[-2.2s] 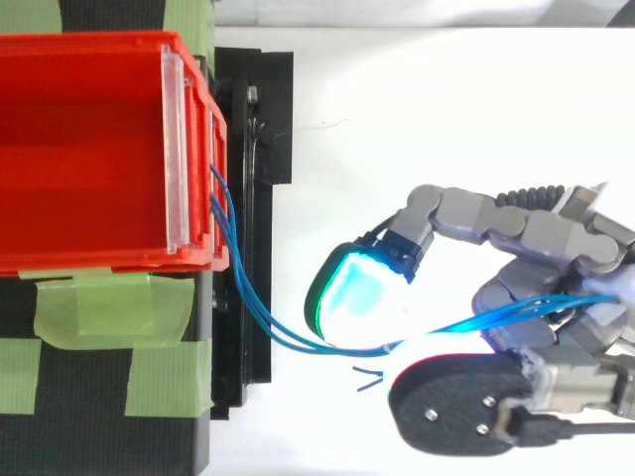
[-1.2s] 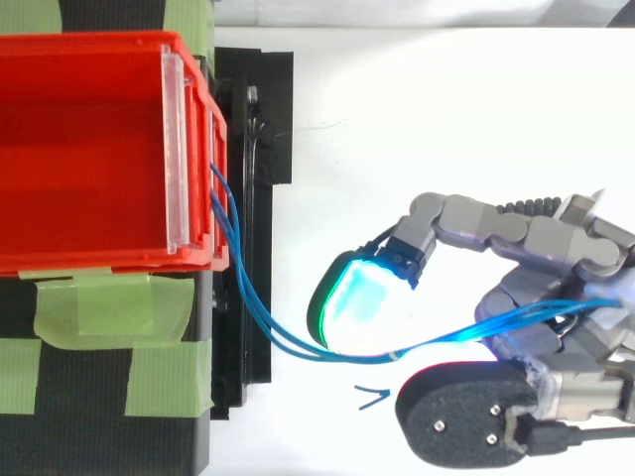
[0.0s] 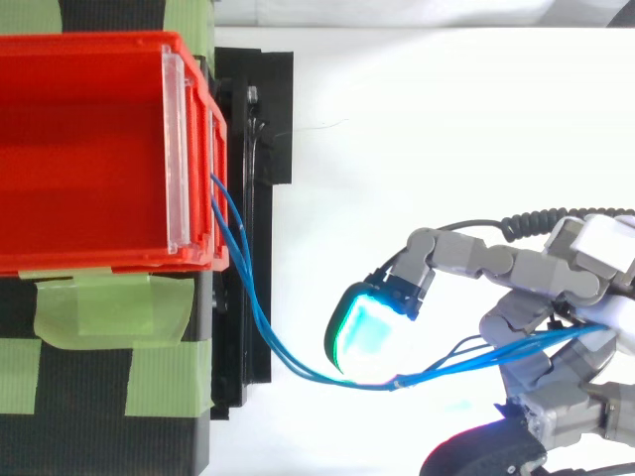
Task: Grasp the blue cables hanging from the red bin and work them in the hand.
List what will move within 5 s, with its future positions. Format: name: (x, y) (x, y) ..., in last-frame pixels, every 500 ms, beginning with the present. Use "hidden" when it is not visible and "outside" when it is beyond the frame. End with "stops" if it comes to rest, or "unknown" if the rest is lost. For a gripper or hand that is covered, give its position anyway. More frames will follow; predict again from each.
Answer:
blue cable bundle: (377, 385) (378, 380) (378, 388) (378, 389) (378, 388) (377, 378) (374, 363) (373, 361) (372, 363) stops
robot's hand: (421, 410) (422, 405) (424, 407) (420, 395) (418, 397) (415, 386) (415, 365) (417, 361) (417, 364) stops

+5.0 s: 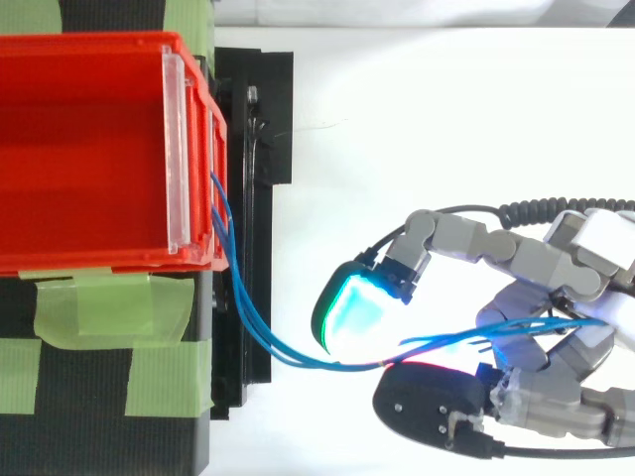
blue cable bundle: (371, 366) (372, 375) (374, 395) (372, 387) (371, 381) (370, 375) (369, 370) (370, 375) stops
robot's hand: (414, 366) (416, 397) (420, 407) (412, 396) (407, 386) (406, 378) (407, 376) (407, 386) (411, 397) (408, 395) (404, 386)

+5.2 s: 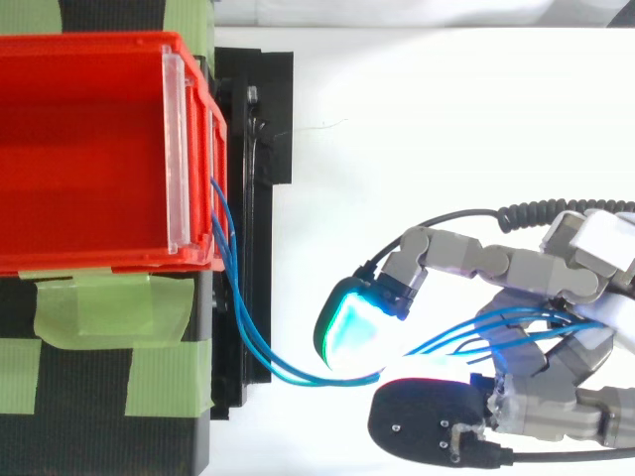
blue cable bundle: (368, 379) (367, 381) (366, 382) (365, 384) (364, 385) (364, 385) (363, 382) (362, 383) (362, 388) stops
robot's hand: (404, 383) (404, 385) (404, 388) (403, 387) (401, 394) (399, 393) (396, 396) (397, 390) (396, 396) (394, 407) (394, 402)

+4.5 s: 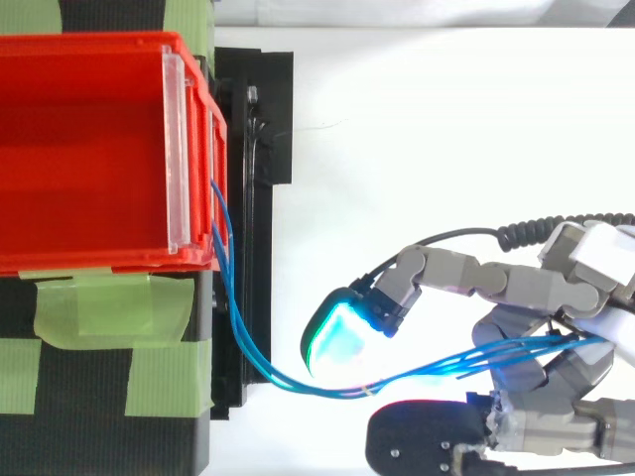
blue cable bundle: (362, 392) (362, 392) (361, 393) (361, 391) (361, 388) (361, 387) (360, 389) (359, 391) (360, 393) (365, 401) (375, 431)
robot's hand: (394, 407) (394, 402) (391, 406) (391, 413) (394, 398) (394, 397) (395, 398) (397, 402) (395, 417) (408, 439) (419, 447)

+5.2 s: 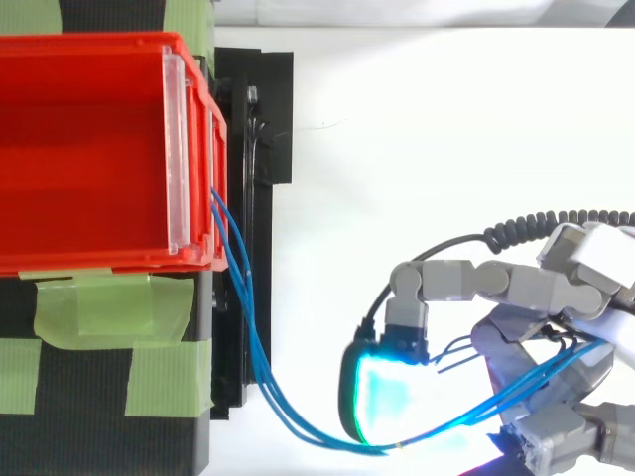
blue cable bundle: (379, 448) (382, 452) (380, 449) (379, 441) (380, 426) (382, 413) (383, 409) (383, 407) stops
robot's hand: (436, 458) (438, 455) (434, 445) (426, 435) (426, 417) (430, 408) (432, 403) stops

